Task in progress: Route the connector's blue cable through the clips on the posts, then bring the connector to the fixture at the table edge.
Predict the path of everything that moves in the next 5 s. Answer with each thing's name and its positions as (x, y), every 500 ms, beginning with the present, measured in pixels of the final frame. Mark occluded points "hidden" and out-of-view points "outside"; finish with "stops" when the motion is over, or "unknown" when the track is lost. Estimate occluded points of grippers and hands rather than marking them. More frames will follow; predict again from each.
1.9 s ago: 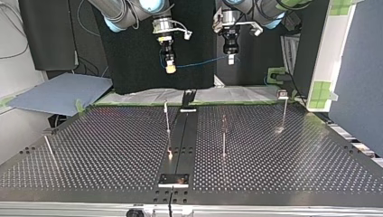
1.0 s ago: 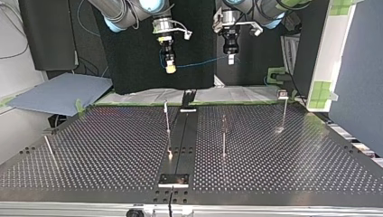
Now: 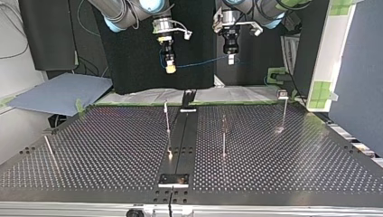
blue cable with connector: (196, 64) (196, 64) (196, 64) (196, 64) (196, 64) (196, 64) (196, 64) (196, 64) (196, 64) (198, 64) (205, 58)
robot's left gripper: (231, 63) (231, 63) (231, 63) (231, 63) (231, 63) (231, 63) (231, 63) (231, 63) (231, 63) (234, 62) (241, 56)
robot's right gripper: (171, 69) (171, 69) (171, 69) (171, 69) (171, 69) (171, 69) (171, 69) (171, 69) (171, 69) (174, 68) (182, 63)

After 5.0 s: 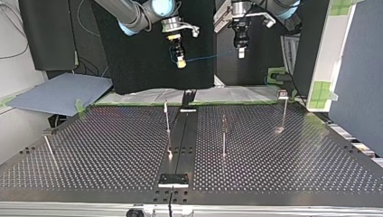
blue cable with connector: (205, 58) (205, 56) (204, 63) (202, 74) (198, 85) (198, 94) (199, 102) (200, 109) (201, 111) stops
robot's left gripper: (241, 56) (239, 61) (241, 66) (242, 72) (242, 82) (244, 96) (248, 111) (252, 118) (253, 121) (250, 125) (252, 127)
robot's right gripper: (182, 63) (182, 60) (180, 65) (172, 78) (163, 93) (155, 105) (152, 107) (157, 111) (156, 111) (157, 111) (153, 113)

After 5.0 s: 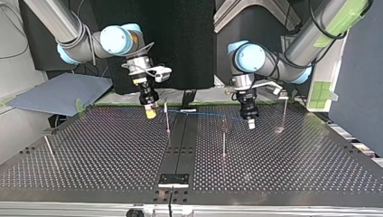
blue cable with connector: (200, 113) (200, 114) (199, 114) (199, 116) (197, 123) stops
robot's left gripper: (252, 127) (254, 130) (254, 137) (255, 140) (255, 143) (254, 142) (250, 139) (246, 131) (245, 124) (239, 116) (238, 115)
robot's right gripper: (153, 113) (150, 115) (147, 117) (146, 122) (139, 128) (139, 128) (140, 127) stops

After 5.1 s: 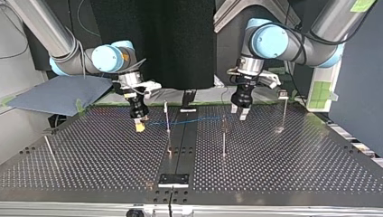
robot's left gripper: (239, 115) (238, 111) (238, 109) (236, 109) (233, 109) (233, 109) (232, 108) (229, 107) (217, 108) (200, 109) (200, 112)

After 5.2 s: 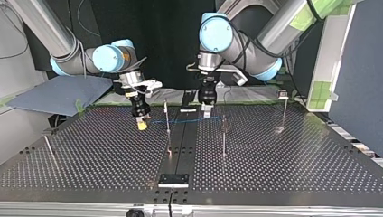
blue cable with connector: (196, 120) (196, 120) (196, 120) (196, 120) (196, 121) (196, 121) (196, 121) (196, 118) (196, 115) (196, 112) (194, 108)
robot's left gripper: (205, 112) (213, 113) (212, 116) (210, 124) (208, 128) (209, 128) (209, 127) (210, 124) (208, 120) (202, 114) (197, 111)
robot's right gripper: (145, 124) (145, 124) (145, 124) (145, 123) (146, 123) (146, 123) (146, 123) (146, 122) (147, 120) (149, 117) (148, 108)

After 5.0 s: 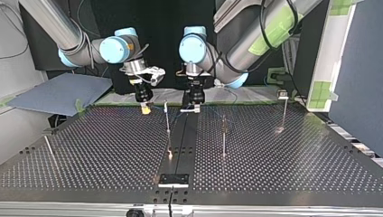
blue cable with connector: (194, 108) (193, 104) (191, 101) (190, 98) (189, 96) (189, 93) (187, 93) (186, 94) (187, 94) stops
robot's left gripper: (197, 111) (192, 105) (191, 102) (188, 96) (187, 92) (185, 91) (184, 92) (184, 93) (185, 93) (186, 94) (186, 97)
robot's right gripper: (148, 108) (147, 105) (145, 101) (142, 95) (140, 88) (136, 87) (133, 86) (133, 84) stops

